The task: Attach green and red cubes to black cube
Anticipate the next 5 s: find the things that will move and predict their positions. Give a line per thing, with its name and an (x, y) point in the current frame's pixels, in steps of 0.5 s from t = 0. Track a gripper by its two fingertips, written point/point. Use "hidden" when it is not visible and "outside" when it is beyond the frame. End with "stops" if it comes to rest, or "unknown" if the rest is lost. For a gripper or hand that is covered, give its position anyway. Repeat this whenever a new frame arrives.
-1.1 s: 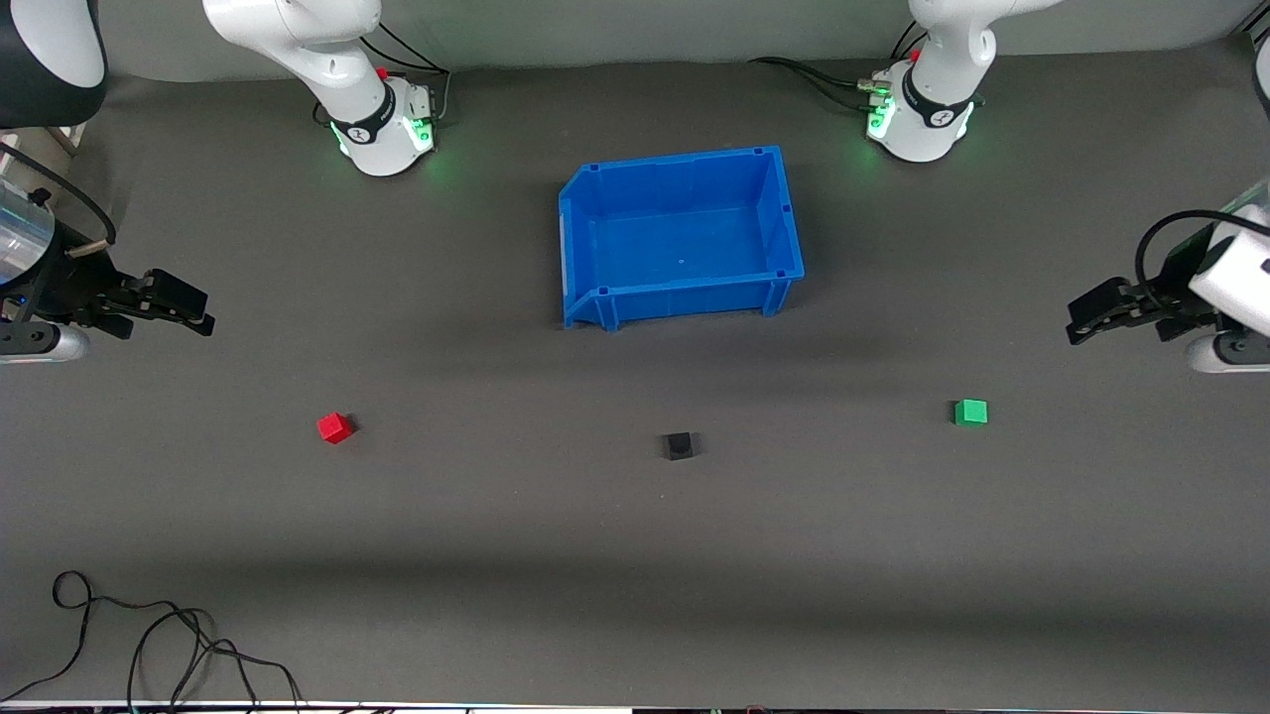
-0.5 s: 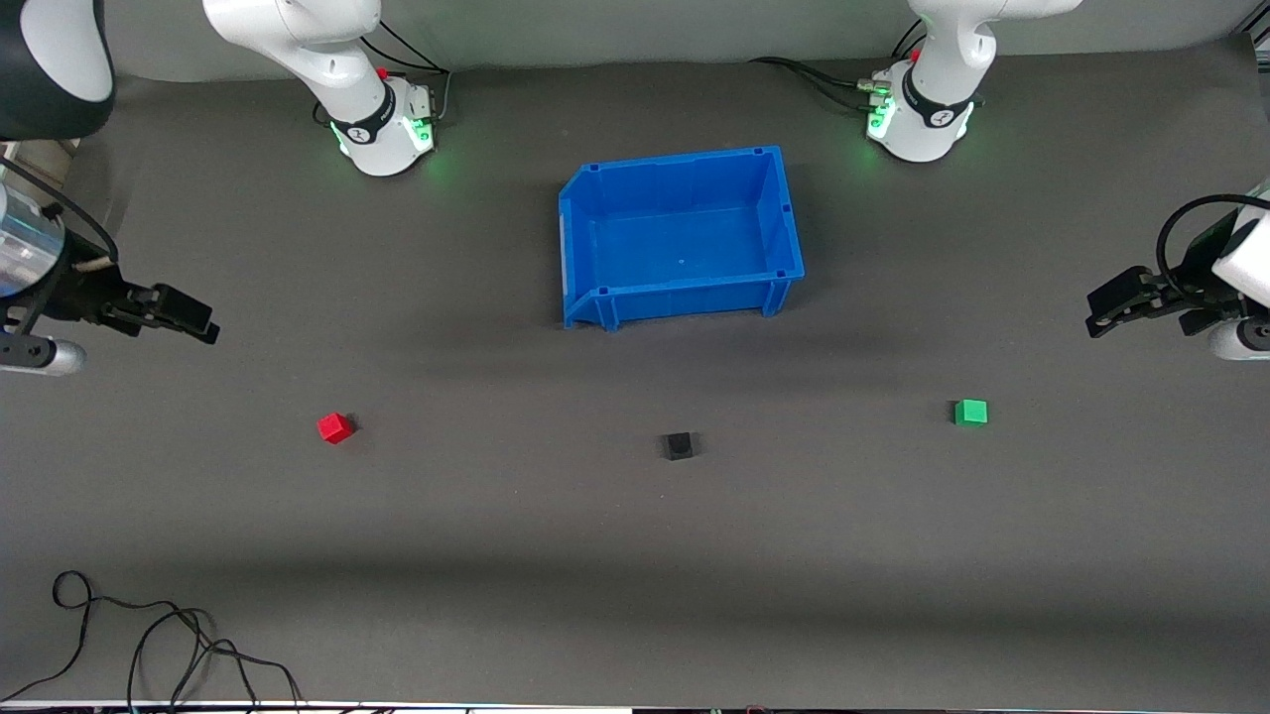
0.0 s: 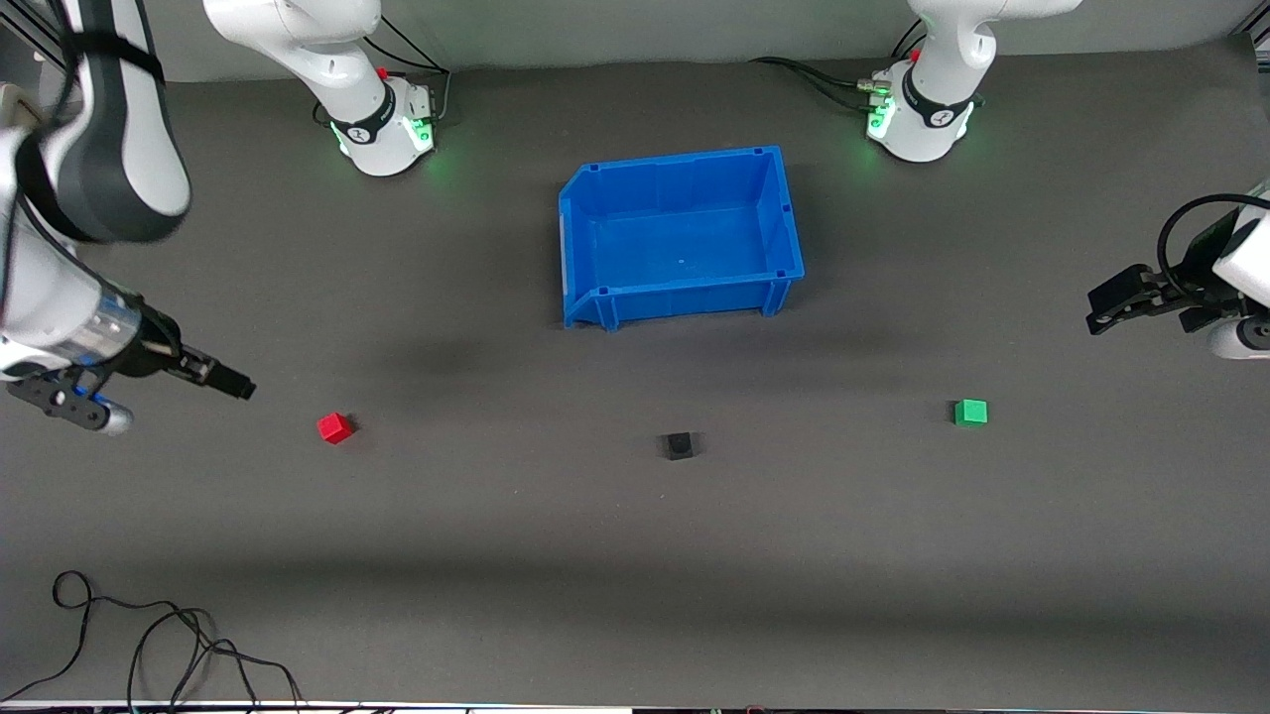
red cube: (335, 426) (335, 426) (335, 426) (335, 426) (341, 429) (373, 443) (405, 458) (441, 470) (497, 470) (554, 470) (590, 468)
green cube: (970, 413) (970, 413) (970, 413) (970, 413) (970, 413) (970, 413) (970, 413) (963, 415) (914, 428) (865, 442) (810, 443)
robot's left gripper: (1095, 327)/(1180, 324) (1093, 325)/(1168, 306) (1101, 356)/(1127, 296) (1064, 390)/(1066, 328) (1009, 412)/(1003, 355) (989, 431)/(981, 378) (981, 434)/(975, 384) (974, 424)/(970, 398) (975, 437)/(972, 416) (887, 458)/(885, 436) (773, 455)/(770, 434)
robot's right gripper: (197, 369)/(249, 393) (266, 385)/(289, 432) (289, 393)/(303, 442) (314, 409)/(327, 455) (334, 421)/(342, 445) (330, 426)/(337, 445) (377, 453)/(380, 475) (456, 465)/(455, 488) (562, 486)/(560, 511) (562, 470)/(563, 494) (578, 459)/(579, 482)

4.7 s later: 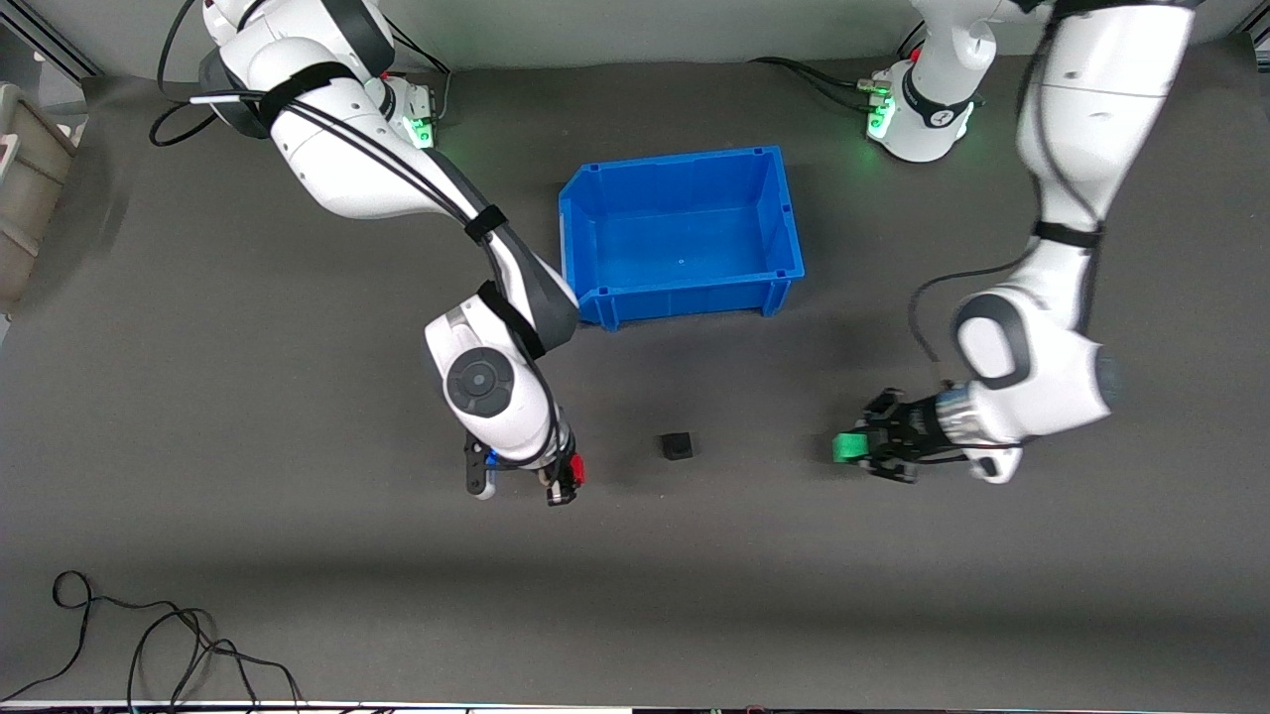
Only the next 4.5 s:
red cube: (571, 470) (598, 467) (625, 464) (645, 457) (651, 450) stops
green cube: (849, 446) (791, 442) (733, 437) (698, 436) stops
robot's left gripper: (847, 461)/(845, 439) (746, 452)/(743, 431) (709, 449)/(705, 429) (700, 447)/(697, 428) (702, 456)/(696, 425) (718, 475)/(707, 424) (813, 489)/(814, 434) (973, 457)/(1007, 409) (1058, 391)/(1126, 374) (1100, 312)/(1184, 311)
robot's right gripper: (571, 460)/(573, 484) (590, 461)/(591, 484) (630, 462)/(631, 484) (646, 451)/(645, 473) (654, 437)/(652, 459) (650, 432)/(648, 473) (534, 440)/(542, 498) (345, 382)/(375, 430) (173, 322)/(222, 352) (99, 269)/(164, 283)

